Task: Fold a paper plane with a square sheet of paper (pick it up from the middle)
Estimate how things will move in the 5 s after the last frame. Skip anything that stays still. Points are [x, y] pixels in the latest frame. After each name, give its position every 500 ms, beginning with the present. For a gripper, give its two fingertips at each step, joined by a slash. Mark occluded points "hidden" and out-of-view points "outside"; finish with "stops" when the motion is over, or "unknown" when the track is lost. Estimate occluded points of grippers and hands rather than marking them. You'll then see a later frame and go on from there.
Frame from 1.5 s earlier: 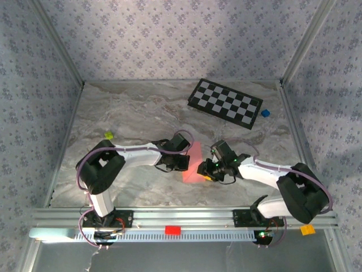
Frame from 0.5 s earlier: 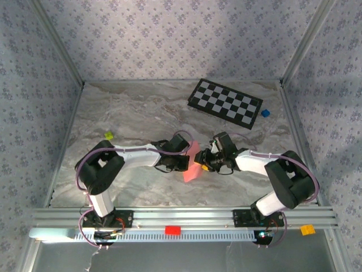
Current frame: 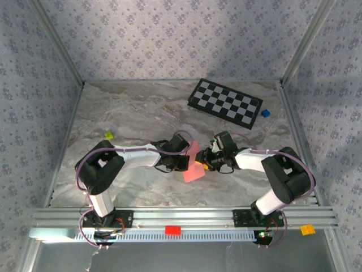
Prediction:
pink paper sheet: [192, 162] [193, 161] [193, 161] [197, 156] [207, 148] [190, 161] [178, 164] stops
robot's left gripper: [186, 168]/[186, 168] [185, 168]/[185, 168] [185, 168]/[185, 168] [179, 157]/[184, 157] [154, 159]/[160, 158] [131, 162]/[137, 160] [145, 165]/[153, 163] [159, 169]/[167, 166] [163, 168]/[170, 164] [167, 168]/[172, 165] [170, 167]/[173, 165]
robot's right gripper: [195, 161]/[200, 165] [197, 159]/[199, 161] [197, 159]/[198, 160] [200, 154]/[200, 154] [215, 142]/[215, 142] [179, 162]/[180, 161] [184, 156]/[186, 157] [184, 164]/[184, 164] [186, 166]/[186, 166] stops

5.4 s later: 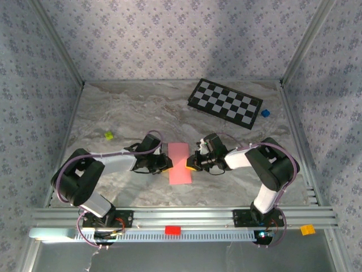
robot's right gripper: [186, 166]/[186, 166] [186, 166]/[186, 166] [185, 166]/[186, 166] [185, 166]/[186, 166] [185, 165]/[186, 166] [184, 159]/[189, 160] [171, 183]/[179, 172] [169, 189]/[174, 177] [169, 182]/[172, 177] [171, 179]/[172, 178] [174, 175]/[174, 175]

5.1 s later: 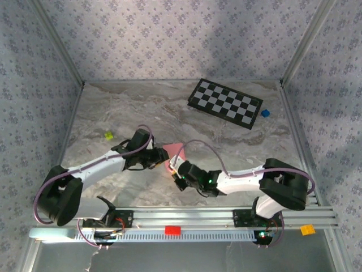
robot's left gripper: [162, 162]/[168, 158] [170, 150]/[173, 148] [175, 157]/[175, 156] [176, 157]/[176, 157] [176, 157]/[176, 157] [176, 157]/[176, 157] [176, 157]/[176, 157] [176, 157]/[176, 157] [173, 154]/[176, 153] [168, 158]/[168, 157] [172, 163]/[172, 163]
robot's right gripper: [174, 173]/[174, 173] [172, 173]/[172, 173] [173, 172]/[173, 172] [180, 169]/[180, 169] stops

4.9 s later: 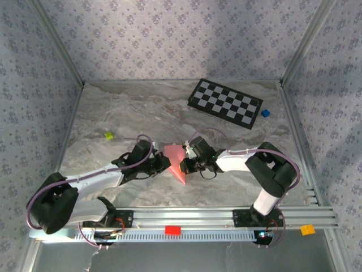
robot's left gripper: [171, 164]/[171, 164] [174, 164]/[174, 164] [174, 166]/[174, 166] [174, 169]/[174, 169] [175, 168]/[175, 168] [174, 167]/[174, 166] [174, 156]/[175, 156] stops

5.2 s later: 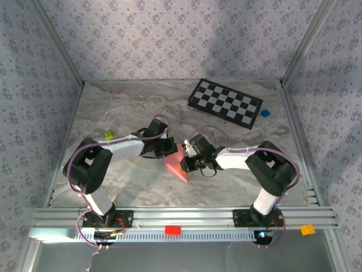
robot's left gripper: [176, 152]/[177, 151] [178, 154]/[178, 154] [178, 154]/[178, 154] [178, 154]/[178, 154] [178, 152]/[179, 151] [172, 150]/[172, 150] [175, 164]/[175, 164] [175, 165]/[175, 165] [173, 169]/[173, 169] stops
robot's right gripper: [181, 167]/[181, 167] [181, 166]/[181, 166] [181, 165]/[181, 165] [181, 165]/[181, 165] [181, 166]/[181, 166] [180, 166]/[180, 166] [180, 166]/[180, 166] [180, 166]/[180, 166] [180, 166]/[180, 166] [179, 161]/[185, 160] [177, 176]/[177, 176]

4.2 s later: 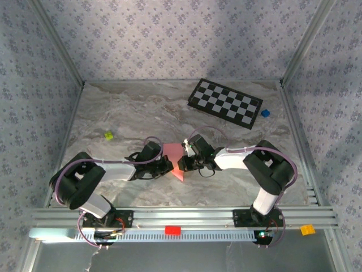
robot's left gripper: [173, 168]/[173, 168] [173, 169]/[173, 169] [173, 168]/[173, 168] [173, 168]/[173, 168] [173, 168]/[173, 168] [173, 168]/[173, 168] [173, 168]/[173, 168] [173, 168]/[173, 168] [173, 166]/[173, 166] [172, 169]/[172, 169] [164, 165]/[164, 165]
robot's right gripper: [179, 166]/[181, 166] [178, 165]/[179, 165] [175, 176]/[175, 176] [176, 178]/[176, 178] [178, 180]/[178, 179] [180, 181]/[180, 181] [181, 179]/[181, 179] [178, 175]/[178, 175] stops

